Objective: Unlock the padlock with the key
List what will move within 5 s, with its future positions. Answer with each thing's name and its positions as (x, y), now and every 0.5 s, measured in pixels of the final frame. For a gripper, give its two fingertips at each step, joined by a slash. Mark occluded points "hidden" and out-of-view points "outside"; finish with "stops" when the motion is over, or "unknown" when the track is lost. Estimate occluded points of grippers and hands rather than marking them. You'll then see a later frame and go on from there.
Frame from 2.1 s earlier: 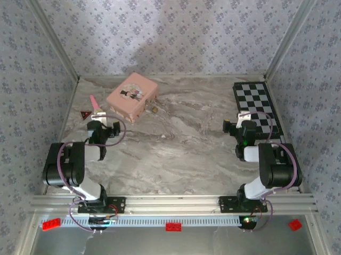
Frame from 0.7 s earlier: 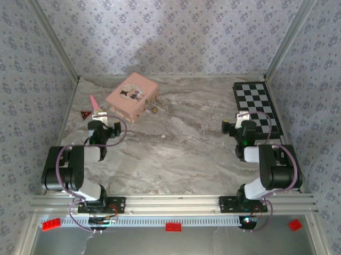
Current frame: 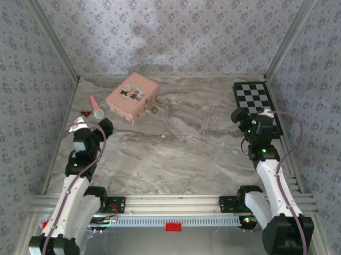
robot's left gripper: (90, 131)/(105, 120) (128, 142)/(144, 141) (132, 137)/(148, 139) (131, 134)/(148, 137) stops
robot's right gripper: (238, 111)/(252, 122) (197, 133)/(211, 139) (181, 139)/(192, 144) (180, 139)/(188, 141) (182, 140)/(186, 141) (181, 140)/(183, 140) (181, 139)/(182, 139) (177, 140)/(181, 141) (178, 144)/(183, 145) (180, 145)/(186, 145) (181, 147)/(186, 147)

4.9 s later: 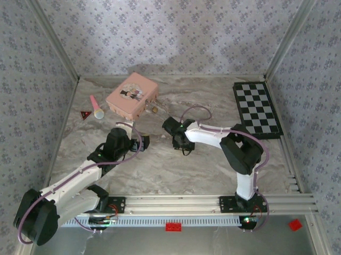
robot's left gripper: (129, 133)/(146, 136) (129, 133)/(147, 136) (129, 133)/(146, 136) (129, 133)/(146, 136) (138, 136)/(152, 135) (156, 135)/(164, 133) (163, 136)/(171, 143) (167, 136)/(171, 142) (169, 137)/(171, 141) (170, 140)/(170, 140) (168, 139)/(168, 139)
robot's right gripper: (181, 147)/(187, 147) (182, 149)/(187, 149) (184, 149)/(185, 149) (184, 147)/(185, 147) (173, 135)/(173, 135) (172, 128)/(172, 128) (172, 128)/(172, 128) (169, 133)/(169, 133) (169, 133)/(169, 133) (169, 134)/(169, 134) (173, 133)/(173, 133)

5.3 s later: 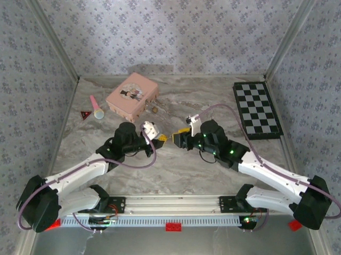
small silver key: (169, 138) (172, 146) (173, 149) (174, 153) (174, 155) (174, 155) (173, 167) (173, 174) (173, 174) (173, 174) hidden
robot's left gripper: (167, 139)/(167, 139) (169, 145)/(169, 146) (172, 153)/(172, 154) (172, 155)/(172, 155) (172, 156)/(172, 156) (172, 156)/(172, 156) (168, 146)/(169, 150) (151, 135)/(157, 139) (132, 146)/(142, 147) (125, 152)/(136, 151) (124, 153)/(135, 151)
robot's right gripper: (173, 135)/(179, 132) (182, 151)/(186, 144) (178, 154)/(179, 149) (177, 156)/(178, 154) (177, 156)/(177, 155) (177, 156)/(177, 156) (179, 153)/(179, 153) (186, 152)/(190, 149) (190, 152)/(196, 151) (176, 169)/(183, 168) (173, 174)/(180, 174)

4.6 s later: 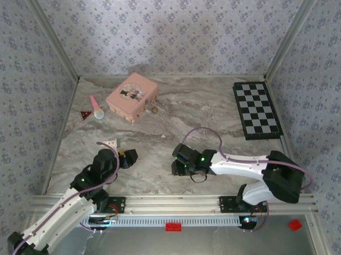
small silver key: (173, 174) hidden hidden hidden hidden (166, 169) (166, 153) (165, 147) (164, 144) stops
robot's left gripper: (124, 152)/(135, 151) (123, 153)/(134, 151) (123, 153)/(134, 152) (123, 154)/(134, 152) (123, 154)/(134, 152) (126, 154)/(137, 152) (144, 146)/(152, 145) (158, 139)/(162, 140) (160, 139)/(163, 139) (162, 139)/(163, 139) (162, 139)/(163, 139)
robot's right gripper: (175, 170)/(181, 170) (173, 175)/(179, 174) (175, 175)/(178, 175) (172, 175)/(176, 175) (171, 176)/(174, 175) (171, 172)/(171, 172) (170, 153)/(170, 153) (163, 146)/(163, 146) (165, 144)/(165, 144) stops

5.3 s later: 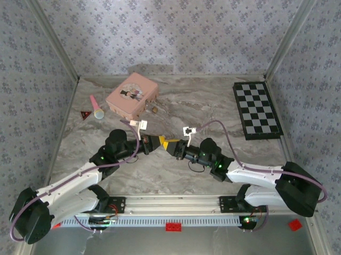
pink toy suitcase: (132, 97) (132, 97) (132, 97) (132, 97) (132, 97) (132, 97) (132, 97) (133, 98) (136, 102) (144, 107) (159, 110)
small brass padlock: (154, 110) (154, 110) (154, 110) (154, 110) hidden hidden hidden hidden hidden hidden (168, 137)
small silver key: (164, 141) (165, 141) (172, 142) (186, 143) (192, 146) (196, 148) (199, 150) (200, 151) (195, 152) (187, 149) (177, 146)
robot's left gripper: (164, 138)/(164, 138) (164, 138)/(164, 138) (150, 133)/(156, 133) (141, 123)/(149, 120) (151, 114)/(159, 110) (150, 110)/(157, 105) (150, 107)/(154, 103) (151, 107)/(152, 106) (151, 117)/(152, 116) (156, 126)/(157, 125) (168, 132)/(169, 131)
robot's right gripper: (164, 143)/(165, 143) (166, 143)/(166, 143) (172, 143)/(172, 143) (188, 145)/(188, 145) (196, 149)/(196, 149) (200, 152)/(200, 152) (203, 153)/(203, 153) (202, 154)/(202, 153) (198, 155)/(198, 155) (189, 155)/(189, 155) (179, 149)/(179, 149)

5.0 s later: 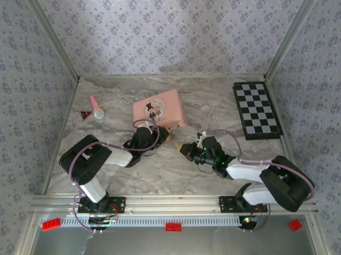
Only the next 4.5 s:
pink toy suitcase: (159, 110) (162, 111) (163, 112) (163, 112) (163, 112) (164, 112) (164, 112) (165, 113) stops

